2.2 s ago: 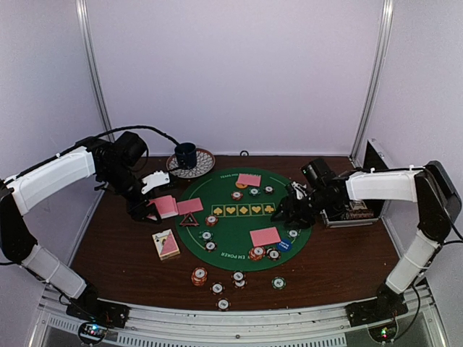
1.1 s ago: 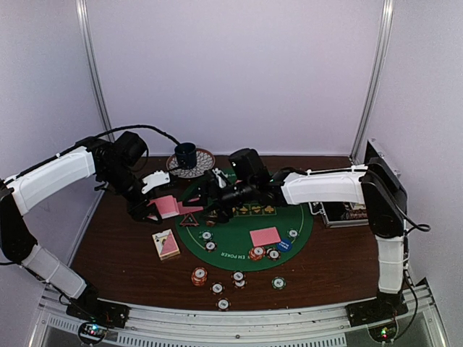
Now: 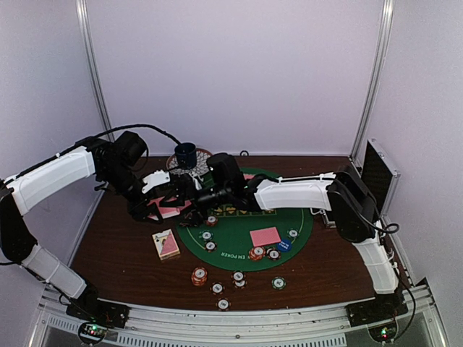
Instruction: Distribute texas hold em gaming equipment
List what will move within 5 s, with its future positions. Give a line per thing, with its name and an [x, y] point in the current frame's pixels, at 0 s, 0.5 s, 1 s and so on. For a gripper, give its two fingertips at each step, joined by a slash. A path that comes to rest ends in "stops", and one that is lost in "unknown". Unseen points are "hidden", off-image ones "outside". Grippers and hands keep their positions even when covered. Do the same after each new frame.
red-backed playing card: [164, 206] [166, 204] [167, 204] [168, 204] [168, 203] [167, 203] [166, 202] [167, 202] [178, 195] [188, 190] [191, 198]
robot's right gripper: [161, 204]/[173, 219] [170, 204]/[179, 215] [174, 202]/[178, 208] [181, 200]/[183, 204] [180, 201]/[184, 207] [178, 202]/[181, 207] [177, 204]/[179, 207] [178, 203]/[178, 203] [204, 183]/[204, 183] [201, 190]/[201, 190] [201, 196]/[202, 197]

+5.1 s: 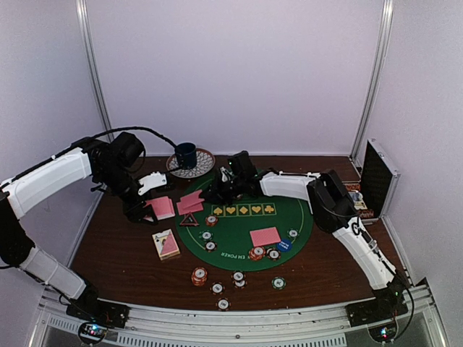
red-backed playing card: [158, 207] [157, 206] [157, 205] [159, 203] [160, 203] [161, 203] [162, 202] stops
robot's right gripper: [200, 197]/[204, 200] [198, 189]/[211, 197] [189, 188]/[202, 199] [171, 196]/[184, 208] [161, 199]/[174, 212] [157, 205]/[170, 217] [168, 202]/[174, 210] [175, 199]/[179, 204] [177, 197]/[181, 204] [175, 197]/[179, 203] [173, 198]/[175, 202]

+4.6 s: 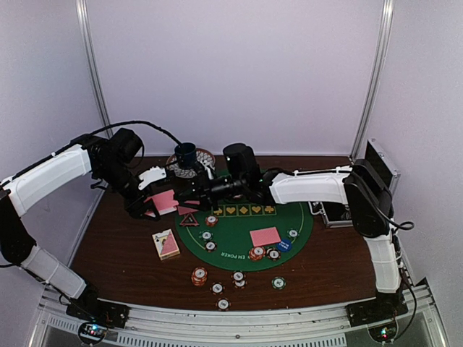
red-backed playing card: [164, 200] [164, 199] [174, 193] [202, 179] [230, 166] [242, 175] [246, 181] [247, 181] hidden hidden hidden
robot's right gripper: [174, 198]/[178, 204] [173, 198]/[175, 202] [175, 198]/[175, 198] [203, 181]/[203, 181] [243, 160]/[243, 160] [255, 177]/[255, 177] [253, 169]/[263, 176] [235, 163]/[255, 173] [187, 194]/[204, 205] [169, 198]/[184, 211] [159, 201]/[173, 214]

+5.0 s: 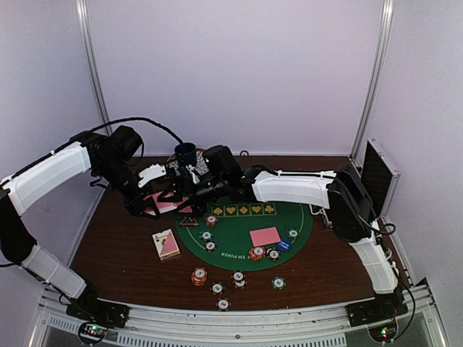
red-backed playing card: [160, 201] [161, 202] [165, 202] [166, 202] [165, 202] [165, 201] [191, 195] [226, 202] [252, 223] [264, 233] [264, 236]
robot's right gripper: [159, 201]/[173, 214] [165, 202]/[175, 213] [171, 201]/[176, 208] [175, 201]/[177, 205] [172, 198]/[176, 205] [171, 199]/[173, 202] [186, 202]/[186, 202] [254, 197]/[254, 197] [270, 223]/[270, 223] [278, 228]/[288, 233] [262, 209]/[273, 211]

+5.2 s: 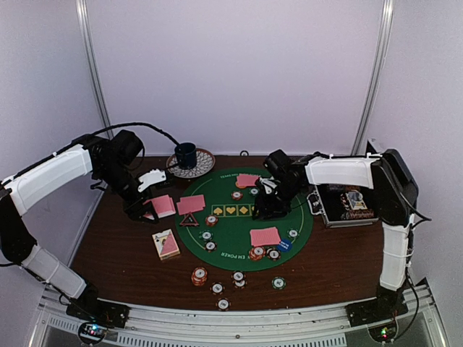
red-backed face card: [158, 205] [158, 205] [158, 205] [158, 205] [157, 205] [156, 204] [156, 204] [157, 203] [157, 202] [160, 202] [168, 199]
robot's right gripper: [254, 218]/[265, 218] [252, 225]/[261, 224] [256, 229]/[265, 229] [253, 222]/[277, 220] [246, 205]/[273, 209] [217, 196]/[244, 202] [175, 198]/[195, 206] [161, 201]/[178, 212] [157, 201]/[172, 213] [165, 199]/[177, 210] [173, 195]/[182, 205]

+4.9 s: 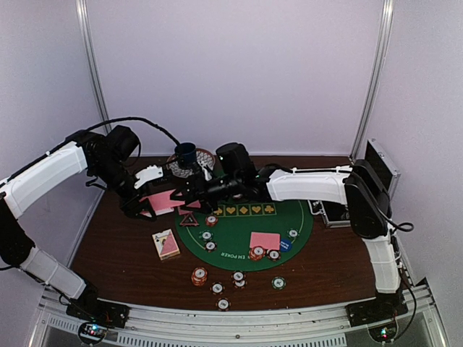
deck of red-backed cards: [157, 205] [157, 205] [157, 205] [155, 206] [152, 206] [148, 206] [148, 207] [148, 207] [148, 206] [150, 204] [151, 203]
red-backed face card: [168, 200] [170, 199] [171, 197] [205, 186] [236, 185] hidden hidden [230, 208] stops
robot's left gripper: [152, 203]/[155, 219] [152, 203]/[155, 219] [152, 204]/[154, 219] [149, 205]/[152, 221] [147, 205]/[150, 220] [143, 205]/[146, 220] [142, 206]/[146, 220] [142, 206]/[146, 221] [143, 206]/[146, 220] [145, 204]/[148, 219] [147, 203]/[150, 217]
robot's right gripper: [172, 197]/[182, 207] [172, 190]/[177, 198] [177, 197]/[177, 197] [211, 183]/[211, 183] [239, 186]/[239, 186] [231, 195]/[231, 195] [229, 205]/[230, 204] [224, 217]/[230, 197] [231, 174]/[250, 167] [186, 182]/[204, 194] [164, 190]/[180, 206]

